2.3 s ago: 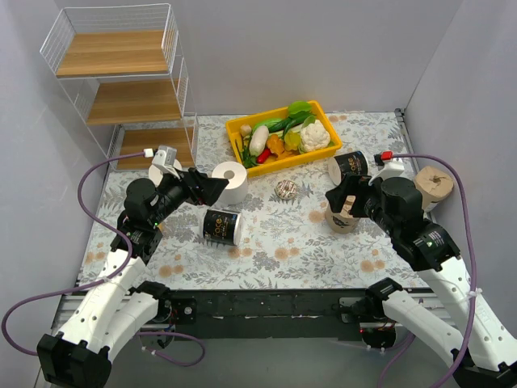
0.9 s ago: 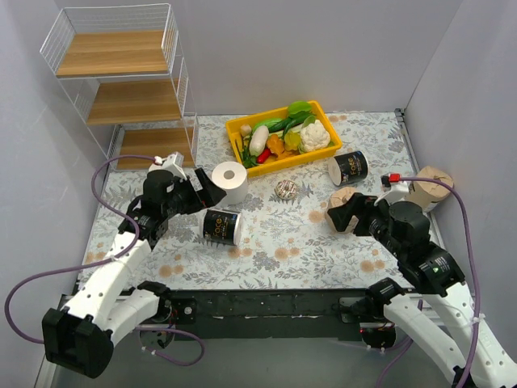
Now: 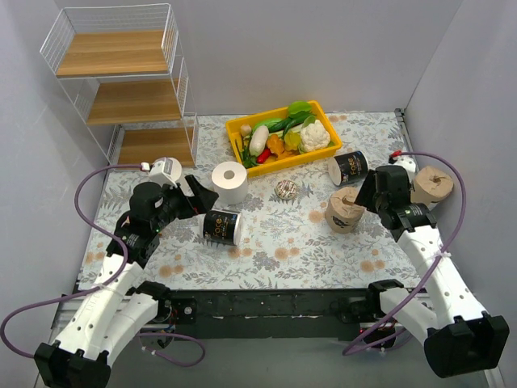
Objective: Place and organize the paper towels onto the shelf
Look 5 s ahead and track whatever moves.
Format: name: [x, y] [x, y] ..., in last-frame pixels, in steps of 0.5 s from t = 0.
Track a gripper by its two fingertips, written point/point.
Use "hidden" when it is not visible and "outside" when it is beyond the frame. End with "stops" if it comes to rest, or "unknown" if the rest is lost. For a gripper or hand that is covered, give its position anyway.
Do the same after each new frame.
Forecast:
brown wrapped paper roll: [344, 210] [344, 210] [344, 210] [344, 210] [344, 210] [340, 212] [307, 194] [280, 182] [273, 186] stops
robot's left gripper: [194, 198]/[218, 194] [195, 198]/[218, 194] [194, 199]/[218, 195] [194, 199]/[218, 195] [193, 199]/[217, 195] [192, 198]/[216, 194] [210, 190]/[228, 189] [229, 190]/[231, 199] [230, 185]/[230, 196] [240, 184]/[240, 193] [253, 186]/[255, 192]
robot's right gripper: [362, 196]/[382, 203] [341, 191]/[361, 190] [330, 203]/[349, 196] [329, 209]/[346, 202] [331, 210]/[347, 204] [331, 209]/[340, 205] [305, 185]/[312, 182] [293, 184]/[295, 180] stops

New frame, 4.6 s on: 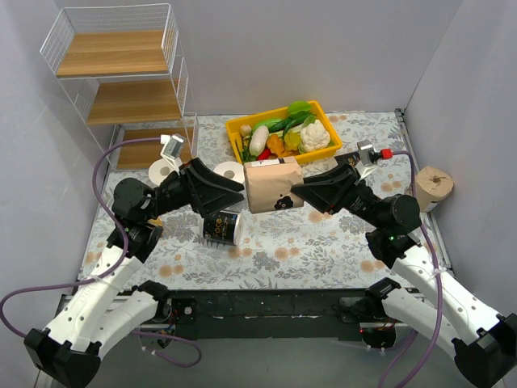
brown wrapped paper roll: [274, 185] [274, 186] [272, 181] [246, 146] [155, 88] [124, 60] [122, 58] [126, 48] [127, 43] [117, 40] [110, 39]
robot's left gripper: [243, 185]/[243, 193] [254, 186]/[256, 192] [258, 188]/[259, 191] [239, 154]/[244, 157] [150, 93]/[163, 93] [130, 65]/[144, 65] [127, 57]/[139, 56] [132, 43]/[143, 43] [134, 36]/[155, 36] [106, 20]/[133, 17] [110, 6]/[142, 5]
robot's right gripper: [293, 185]/[293, 180] [292, 186]/[292, 182] [294, 188]/[294, 179] [322, 185]/[334, 173] [344, 198]/[362, 186] [353, 206]/[372, 193] [357, 206]/[378, 194] [357, 205]/[378, 194] [355, 203]/[377, 191] [352, 198]/[376, 188] [334, 189]/[359, 180]

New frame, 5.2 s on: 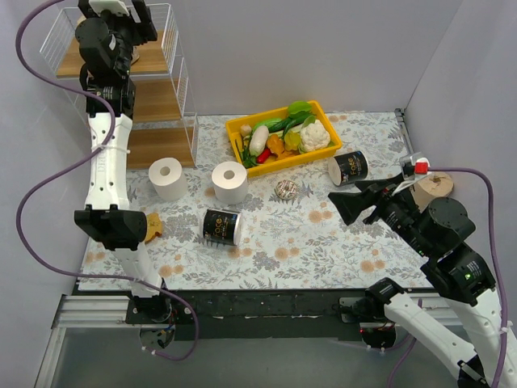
brown wrapped paper roll: [109, 39] [107, 38] [105, 38] [100, 38] [85, 35] [80, 33] stops
robot's left gripper: [115, 8]/[146, 7] [108, 39]/[132, 34] [131, 49]/[151, 46] [129, 40]/[150, 37] [110, 42]/[131, 39] [110, 42]/[133, 39] [125, 30]/[148, 28] [137, 67]/[166, 71] [179, 172]/[198, 170] [190, 192]/[211, 191] [193, 193]/[214, 193]
robot's right gripper: [330, 192]/[354, 181] [329, 201]/[349, 187] [324, 203]/[343, 188] [323, 198]/[342, 184] [321, 195]/[340, 182] [322, 194]/[342, 182] [324, 192]/[345, 183] [337, 178]/[364, 179] [365, 167]/[395, 170] [421, 180]/[451, 188] [420, 175]/[446, 183]

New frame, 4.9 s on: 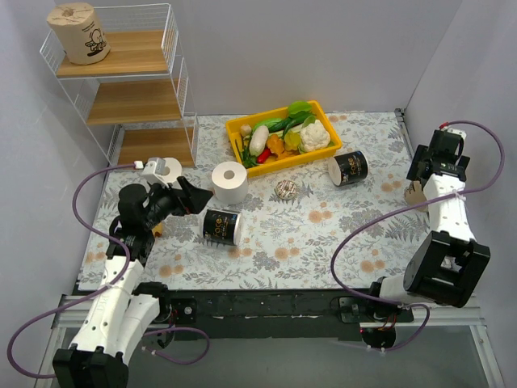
brown wrapped paper roll: [429, 189] [429, 189] [429, 189] [424, 188] [390, 148] [306, 159] [300, 166] [302, 165] [301, 170] stops
robot's left gripper: [191, 192]/[213, 192] [194, 194]/[215, 194] [192, 194]/[214, 193] [191, 194]/[213, 192] [195, 185]/[214, 183] [222, 163]/[229, 165] [260, 172]/[262, 179] [275, 167]/[280, 177] [269, 160]/[276, 174] [274, 167]/[280, 180] [272, 169]/[281, 181]
robot's right gripper: [421, 177]/[448, 185] [413, 167]/[438, 175] [409, 175]/[430, 181] [413, 177]/[422, 179] [388, 140]/[395, 142] [314, 158]/[316, 156] [314, 167]/[313, 163] [317, 168]/[316, 164] [316, 171]/[314, 168] stops

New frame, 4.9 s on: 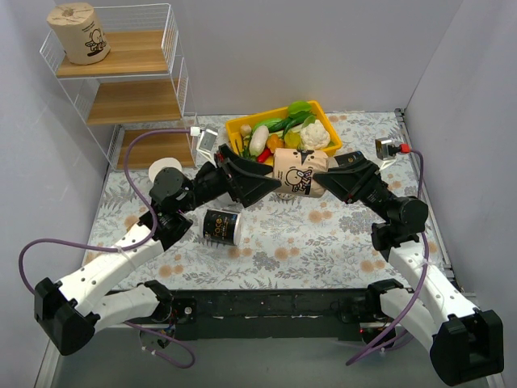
brown wrapped paper roll: [301, 172] [299, 173] [297, 176] [261, 157] [182, 105] [136, 63] [112, 52] [120, 44] [128, 39] [131, 31] [132, 28]
robot's left gripper: [273, 168]/[281, 181] [275, 171]/[283, 182] [280, 174]/[283, 178] [259, 165]/[266, 169] [168, 110]/[181, 111] [134, 70]/[150, 70] [122, 49]/[136, 47] [126, 45]/[139, 43] [123, 42]/[144, 40] [126, 19]/[152, 17] [129, 6]/[161, 4]
robot's right gripper: [315, 173]/[313, 170] [314, 173]/[312, 171] [313, 174]/[311, 171] [321, 167]/[326, 160] [331, 175]/[345, 169] [336, 187]/[354, 179] [342, 190]/[362, 180] [343, 190]/[364, 179] [343, 190]/[364, 179] [341, 188]/[362, 177] [332, 187]/[354, 179]

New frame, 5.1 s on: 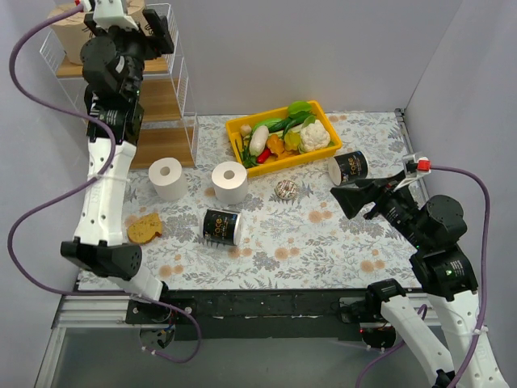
white paper roll: [168, 179] [168, 179] [168, 179] [168, 179] [168, 179] [168, 179] [167, 181] [134, 123] [119, 108] [109, 102] [109, 91]
robot's left gripper: [128, 18]/[164, 16] [145, 109]/[177, 105] [159, 173]/[185, 156] [138, 196]/[152, 174] [141, 188]/[154, 166] [150, 190]/[162, 171] [154, 188]/[161, 178] [117, 133]/[124, 121] [103, 121]/[109, 108] [93, 113]/[98, 100] [89, 101]/[99, 77]
robot's right gripper: [333, 187]/[354, 179] [332, 195]/[354, 191] [333, 204]/[355, 201] [336, 206]/[357, 202] [334, 206]/[356, 202] [334, 206]/[356, 202] [335, 206]/[357, 201] stops

